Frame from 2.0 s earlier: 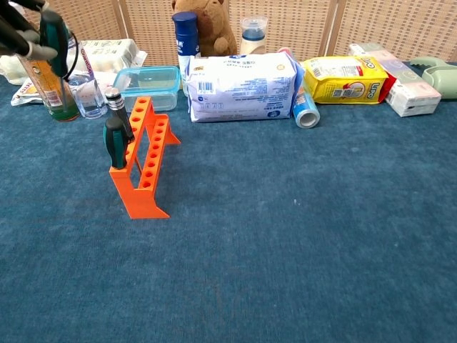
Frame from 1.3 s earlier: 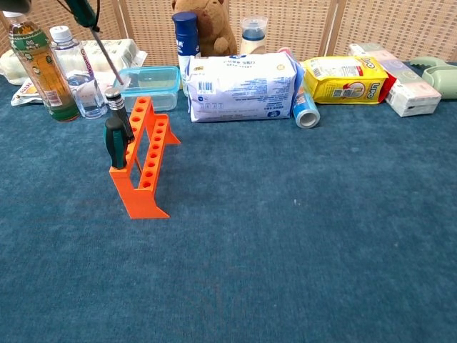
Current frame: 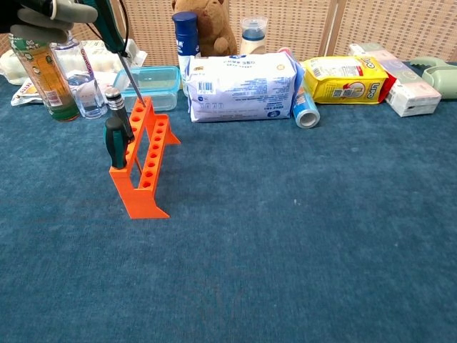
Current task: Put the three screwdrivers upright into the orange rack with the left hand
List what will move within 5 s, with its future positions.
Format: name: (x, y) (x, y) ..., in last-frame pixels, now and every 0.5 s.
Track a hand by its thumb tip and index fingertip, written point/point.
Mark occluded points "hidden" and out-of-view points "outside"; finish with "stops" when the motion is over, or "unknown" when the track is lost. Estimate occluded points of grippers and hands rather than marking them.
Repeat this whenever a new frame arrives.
five-fingered robot hand: (96, 15)/(96, 0) (99, 14)/(99, 0) (98, 20)/(98, 0) (97, 21)/(98, 0) (96, 18)/(96, 0) (86, 13)/(88, 0) (90, 15)/(91, 0) (92, 16)/(92, 0) (95, 20)/(95, 0) (90, 13)/(90, 0) (85, 15)/(86, 0)

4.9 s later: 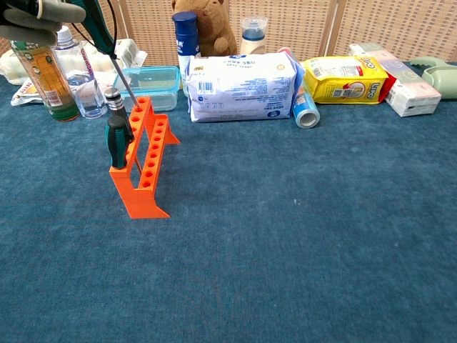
large green and black screwdriver with strap: (105, 43) (105, 46) (110, 55) (115, 64) (117, 74) (117, 78) (115, 80) (114, 78) (132, 71) (131, 75) (129, 83)
orange rack: (143, 157) (143, 157) (143, 157) (143, 157) (140, 157) (139, 158) (137, 158) (132, 158) (143, 157) stops
small green and black screwdriver: (119, 152) (119, 152) (119, 152) (119, 152) (114, 152) (110, 152) (102, 153) (81, 156) (114, 152) stops
black and silver screwdriver: (124, 126) (124, 126) (124, 126) (124, 126) (119, 127) (117, 127) (111, 128) (101, 129) (124, 126) stops
five-fingered robot hand: (85, 14)/(86, 0) (85, 19)/(86, 0) (96, 33)/(94, 5) (105, 50)/(100, 19) (107, 63)/(102, 31) (108, 68)/(103, 37) (106, 69)/(102, 39) (106, 66)/(103, 35) (126, 56)/(124, 27) (125, 60)/(121, 32) (121, 70)/(118, 44)

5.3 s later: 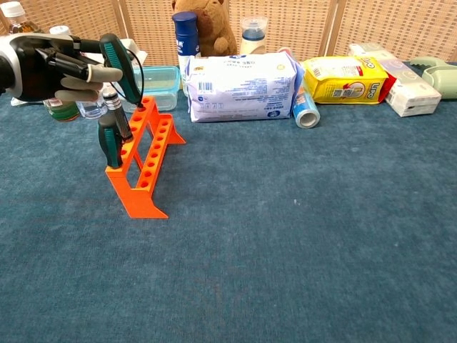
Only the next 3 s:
large green and black screwdriver with strap: (129, 87) (129, 91) (133, 93) (138, 95) stops
five-fingered robot hand: (121, 74)/(119, 48) (122, 79)/(119, 51) (123, 83)/(124, 53) (117, 79)/(128, 47) (88, 60)/(97, 23) (59, 47)/(56, 3) outside

